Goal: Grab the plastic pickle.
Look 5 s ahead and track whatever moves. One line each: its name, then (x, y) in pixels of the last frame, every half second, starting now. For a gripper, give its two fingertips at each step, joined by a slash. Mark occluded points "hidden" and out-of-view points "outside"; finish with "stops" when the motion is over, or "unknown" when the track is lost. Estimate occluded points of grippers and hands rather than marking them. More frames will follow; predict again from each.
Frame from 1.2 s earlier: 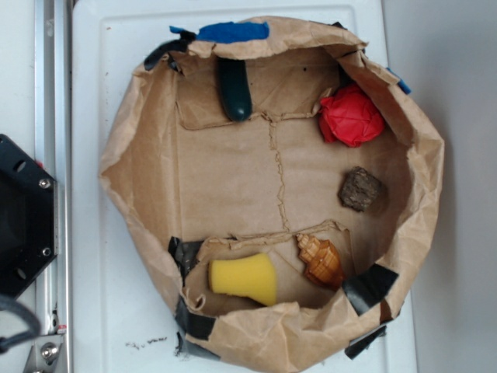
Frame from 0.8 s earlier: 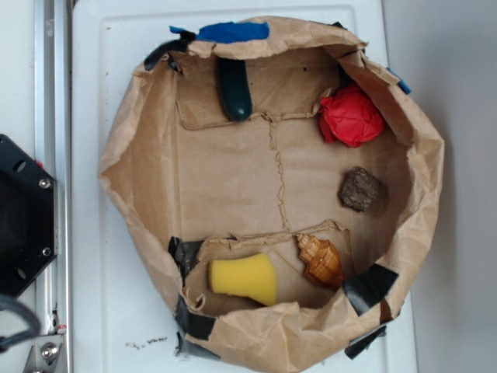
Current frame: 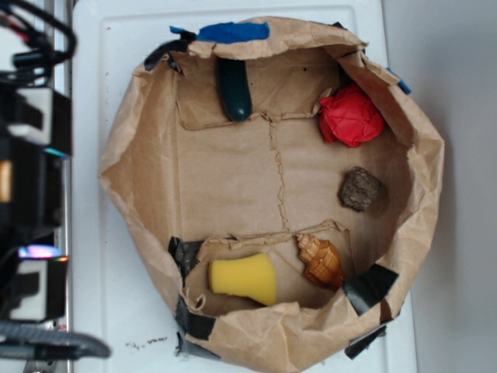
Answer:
black robot gripper: (48, 268)/(53, 141) (161, 221)/(181, 101) (261, 189)/(305, 80) (286, 180)/(342, 78) (264, 179)/(323, 82) (227, 168)/(285, 77) (191, 157)/(248, 73) (166, 148)/(222, 70) (186, 151)/(243, 73) (207, 153)/(264, 76) (214, 146)/(268, 74)

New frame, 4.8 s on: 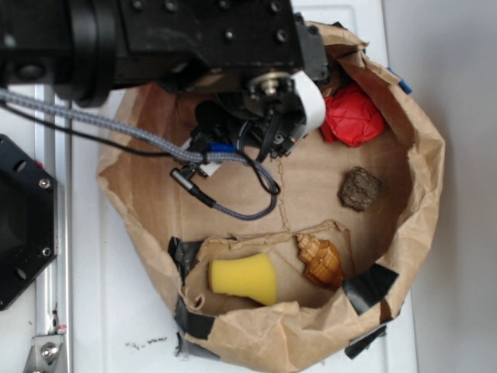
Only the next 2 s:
black robot gripper: (213, 152)/(269, 74) (217, 139)/(266, 73) (215, 138)/(259, 79) (221, 137)/(251, 97) (222, 144)/(246, 112)

